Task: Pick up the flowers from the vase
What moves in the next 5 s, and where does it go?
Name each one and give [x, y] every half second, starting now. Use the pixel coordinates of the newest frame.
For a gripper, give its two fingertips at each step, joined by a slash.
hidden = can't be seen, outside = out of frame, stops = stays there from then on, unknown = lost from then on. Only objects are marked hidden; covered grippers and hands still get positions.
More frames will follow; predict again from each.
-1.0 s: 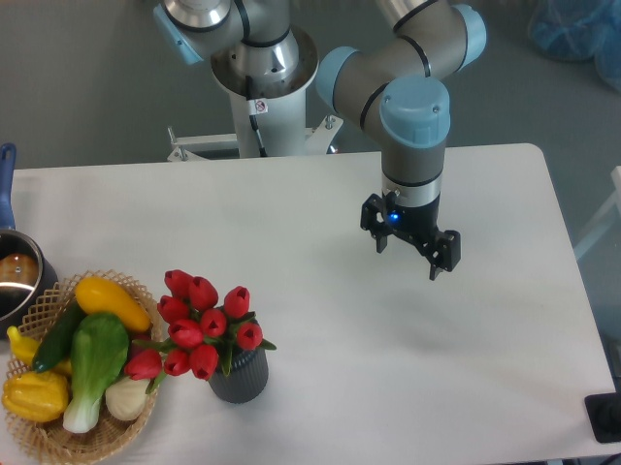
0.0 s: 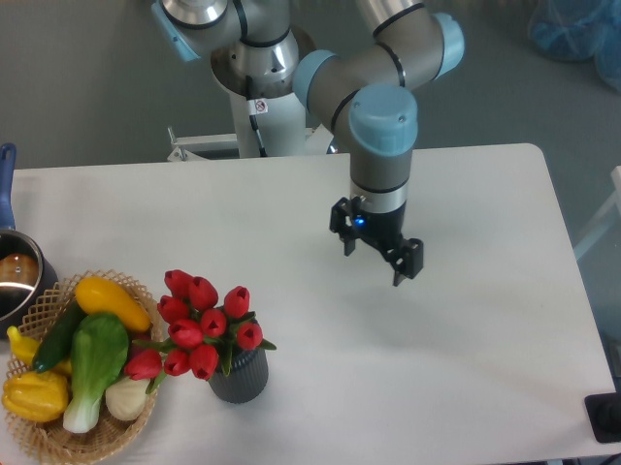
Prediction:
bouquet of red tulips: [200, 330] [200, 330] [200, 330] [200, 330] [200, 331] [196, 339] [189, 330] [182, 315] [178, 281] [184, 253] [196, 230]
dark grey ribbed vase: [232, 355] [232, 355] [232, 355] [232, 355] [232, 355] [231, 353] [225, 344] [220, 339] stops
gripper: [397, 280]/[352, 252] [361, 302]/[319, 271] [352, 315]/[302, 281] [306, 326]/[256, 287] [267, 351]/[217, 309] [235, 358]/[193, 315] [208, 339]/[199, 330] [199, 328]/[192, 321] [184, 298]/[177, 290] [193, 276]/[184, 267] [208, 261]/[199, 252]

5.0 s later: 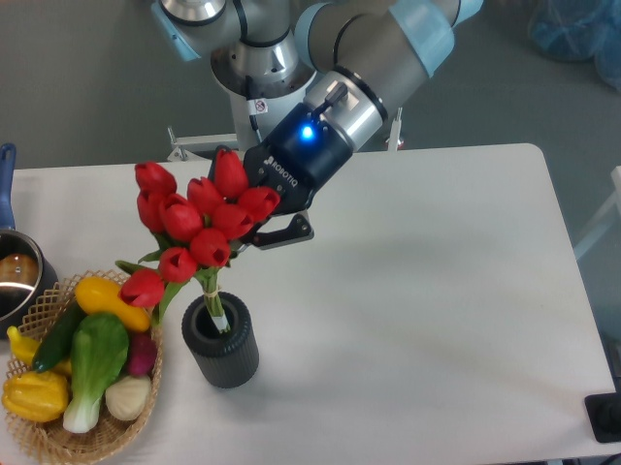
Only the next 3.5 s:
bouquet of red tulips: [196, 230] [203, 201] [275, 217] [348, 233] [392, 249] [407, 266] [397, 285] [379, 295]
gripper: [208, 261]/[199, 252] [211, 235]/[201, 225] [266, 231]/[256, 222] [338, 259]/[327, 252] [404, 267]/[395, 262] [421, 281]/[412, 277] [416, 288]/[408, 285] [395, 295]/[384, 290]

